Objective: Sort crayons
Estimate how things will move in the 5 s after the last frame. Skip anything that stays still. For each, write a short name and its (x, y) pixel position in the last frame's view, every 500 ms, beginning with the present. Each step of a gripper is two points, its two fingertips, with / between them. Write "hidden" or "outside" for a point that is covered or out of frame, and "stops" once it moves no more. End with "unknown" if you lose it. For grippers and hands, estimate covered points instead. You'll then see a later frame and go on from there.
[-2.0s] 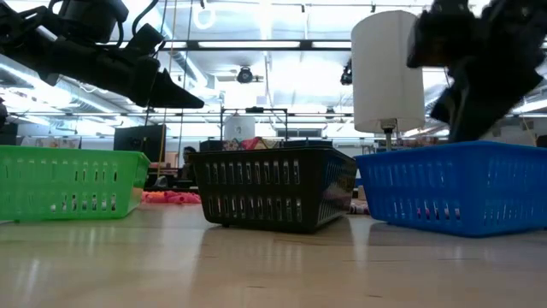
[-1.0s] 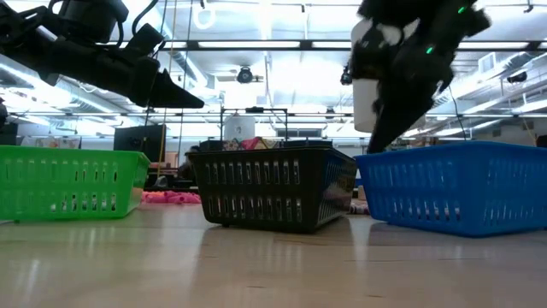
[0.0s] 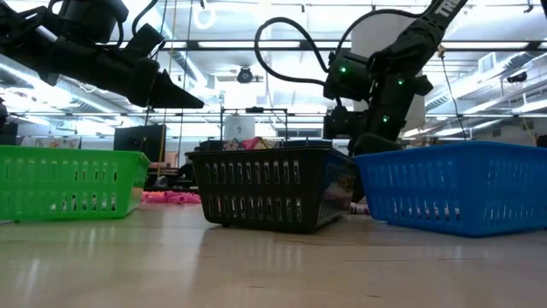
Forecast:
light pink crayon: hidden hidden hidden (387, 98) (438, 112) hidden hidden hidden hidden hidden hidden
robot's right gripper: (350, 210)/(349, 209) (353, 207)/(353, 207) (355, 157)/(355, 158) (380, 89)/(379, 91) (452, 132)/(451, 133) (470, 196)/(466, 198) (409, 133)/(408, 139) (345, 166)/(346, 168) (306, 184)/(308, 184) (299, 198)/(301, 197) (298, 204)/(301, 203)

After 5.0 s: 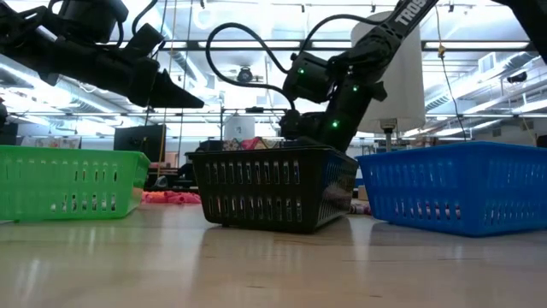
light pink crayon: hidden hidden hidden (296, 130) (360, 126) (409, 122) hidden hidden hidden hidden hidden
robot's right gripper: (298, 204)/(301, 203) (301, 208)/(302, 208) (291, 193)/(291, 193) (292, 141)/(293, 141) (341, 107)/(341, 108) (449, 153)/(447, 154) (471, 179)/(466, 183) (389, 132)/(388, 136) (323, 151)/(324, 152) (288, 181)/(291, 180) (296, 197)/(299, 197)

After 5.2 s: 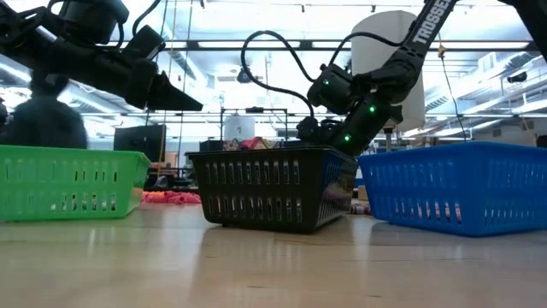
light pink crayon: hidden hidden hidden (360, 100) (452, 100) hidden hidden hidden hidden hidden hidden
robot's left gripper: (202, 107)/(203, 107) (201, 108)/(203, 107) (205, 97)/(200, 92) stops
robot's right gripper: (302, 201)/(304, 201) (307, 198)/(307, 198) (312, 136)/(313, 137) (346, 93)/(345, 95) (461, 108)/(458, 110) (463, 171)/(460, 173) (452, 161)/(446, 169) (383, 131)/(383, 136) (348, 142)/(350, 145) (353, 190)/(355, 190) (382, 194)/(385, 195)

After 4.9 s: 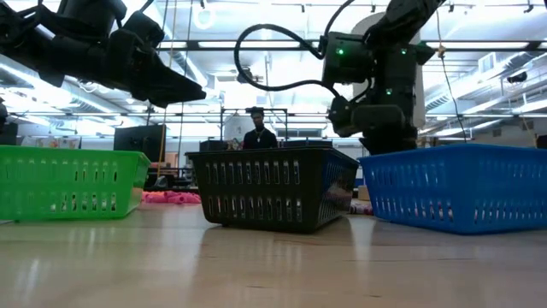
robot's right gripper: (380, 193)/(383, 195) (385, 207)/(388, 208) (384, 208)/(384, 208) (349, 149)/(350, 150) (286, 82)/(285, 83) (279, 154)/(277, 155) (286, 142)/(281, 145) (329, 122)/(328, 123) (318, 142)/(317, 143) (342, 172)/(344, 173) (377, 183)/(380, 185)

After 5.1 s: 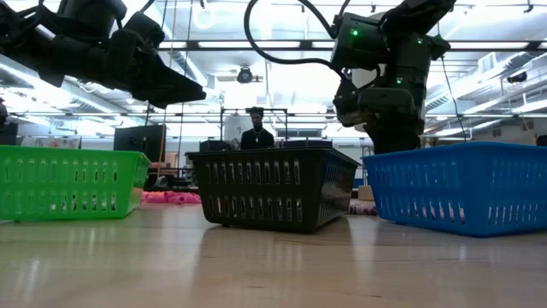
robot's right gripper: (378, 185)/(381, 187) (386, 191)/(389, 194) (387, 191)/(390, 194) (389, 192)/(392, 194) (382, 191)/(386, 193) (372, 207)/(377, 209) (377, 209)/(379, 208) (376, 208)/(377, 208) (362, 188)/(363, 187) (342, 147)/(342, 147) (293, 87)/(292, 88)

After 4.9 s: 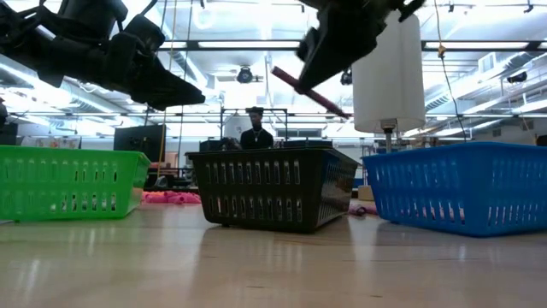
dark pink crayon: (309, 93) (287, 153) (286, 205) (286, 211) stops
gray crayon: hidden hidden hidden hidden hidden hidden hidden hidden (200, 140) (111, 133) hidden
robot's left gripper: (205, 98)/(201, 93) (204, 100)/(201, 94) (209, 148)/(208, 144) (240, 177)/(244, 176) (237, 202)/(242, 205) (236, 208)/(238, 208) (237, 208)/(237, 208) (238, 172)/(238, 172) (208, 141)/(208, 141) (118, 139)/(117, 139) (101, 185)/(100, 185)
robot's right gripper: (302, 87)/(301, 88) (276, 141)/(273, 141) (284, 139)/(276, 137) (330, 128)/(326, 124) (340, 136)/(336, 132) (329, 131)/(326, 128) (324, 131)/(321, 128) (330, 135)/(327, 132) (331, 134)/(329, 130) (328, 132)/(326, 129) (325, 131)/(323, 128)

